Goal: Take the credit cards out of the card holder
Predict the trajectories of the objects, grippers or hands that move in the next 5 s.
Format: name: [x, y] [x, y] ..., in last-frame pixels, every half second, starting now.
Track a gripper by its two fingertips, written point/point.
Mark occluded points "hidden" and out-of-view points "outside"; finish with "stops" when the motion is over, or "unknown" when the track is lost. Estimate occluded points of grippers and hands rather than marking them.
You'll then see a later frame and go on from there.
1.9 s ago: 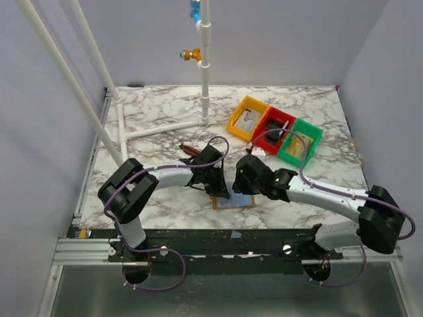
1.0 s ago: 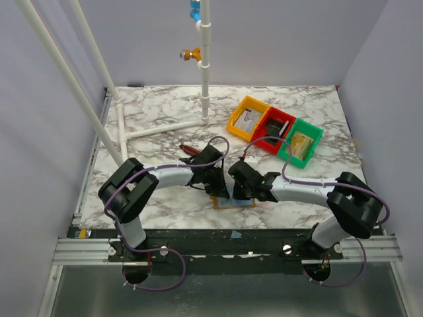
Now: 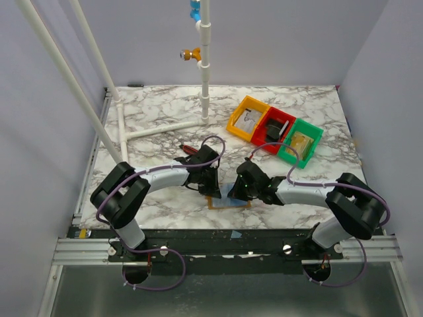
robot's left gripper: [221, 196]/[221, 196] [219, 199]/[219, 199] [220, 200]/[220, 200] [224, 198]/[224, 198] [235, 194]/[235, 194] [238, 196]/[238, 196] [235, 191]/[235, 191] [221, 191]/[221, 191] [219, 195]/[219, 195] stops
robot's right gripper: [230, 195]/[230, 195] [229, 195]/[229, 195] [229, 195]/[229, 195] [231, 191]/[238, 192] [246, 180]/[254, 182] [247, 186]/[256, 188] [239, 185]/[247, 187] [233, 185]/[241, 187] [230, 190]/[237, 192] [229, 190]/[236, 192] [230, 193]/[234, 195]

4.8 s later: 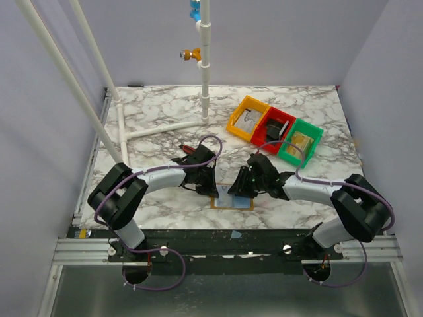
silver credit card: [225, 197] [225, 197] [227, 196] [230, 196] [234, 196] [238, 195] [241, 193] [237, 181] [230, 175] [227, 171] [226, 171]
robot's left gripper: [218, 195]/[218, 195] [220, 196]/[220, 196] [221, 196]/[221, 196] [220, 196]/[220, 196] [220, 195]/[220, 195] [220, 195]/[220, 195] [219, 193]/[219, 193] [215, 183]/[229, 180] [219, 175]/[230, 170] [227, 172]/[229, 170] [227, 171]/[227, 171]
robot's right gripper: [229, 192]/[235, 194] [231, 194]/[234, 195] [233, 196]/[233, 196] [237, 195]/[237, 195] [242, 194]/[242, 194] [246, 194]/[246, 194] [246, 191]/[246, 191] [243, 181]/[243, 181] [237, 174]/[237, 174] [233, 172]/[233, 172] [233, 164]/[242, 173]

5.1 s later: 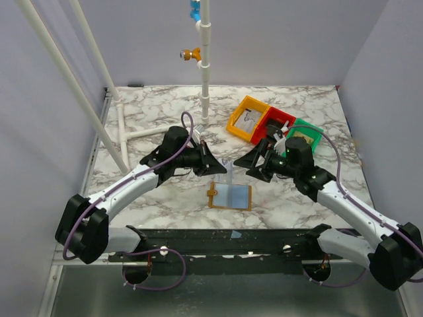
silver credit card: [225, 171] [233, 139] [247, 121] stops
robot's left gripper: [226, 170]/[226, 170] [234, 137]/[234, 137] [245, 119]/[245, 119] [249, 113]/[249, 113] [252, 110]/[252, 110] [242, 119]/[242, 119] [241, 120]/[243, 114] [239, 123]/[242, 115] [237, 124]/[241, 116] [226, 155]/[233, 149] [213, 187]/[220, 186]
robot's right gripper: [236, 162]/[246, 171] [256, 160]/[271, 171] [272, 157]/[287, 169] [276, 161]/[292, 172] [276, 162]/[292, 173] [275, 163]/[290, 174] [274, 164]/[290, 175] [272, 166]/[288, 176] [268, 167]/[284, 177] [258, 175]/[275, 184] [251, 186]/[267, 194]

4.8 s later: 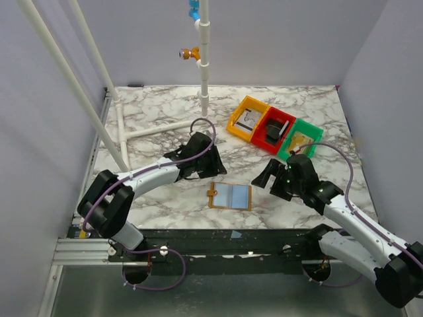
robot's left gripper: [218, 174]/[226, 172] [211, 197]/[218, 197] [207, 197]/[213, 197] [210, 197]/[211, 197] [211, 197]/[211, 197] [214, 197]/[214, 197] [217, 198]/[217, 198] [219, 198]/[219, 198] [215, 199]/[215, 199] [203, 190]/[204, 190] [187, 164]/[205, 162]
robot's right gripper: [253, 182]/[270, 191] [248, 188]/[263, 197] [246, 189]/[261, 198] [241, 190]/[254, 198] [239, 188]/[250, 198] [235, 181]/[242, 192] [230, 178]/[237, 189] [224, 180]/[233, 192] [223, 181]/[232, 192] [221, 177]/[231, 188] [227, 145]/[240, 153]

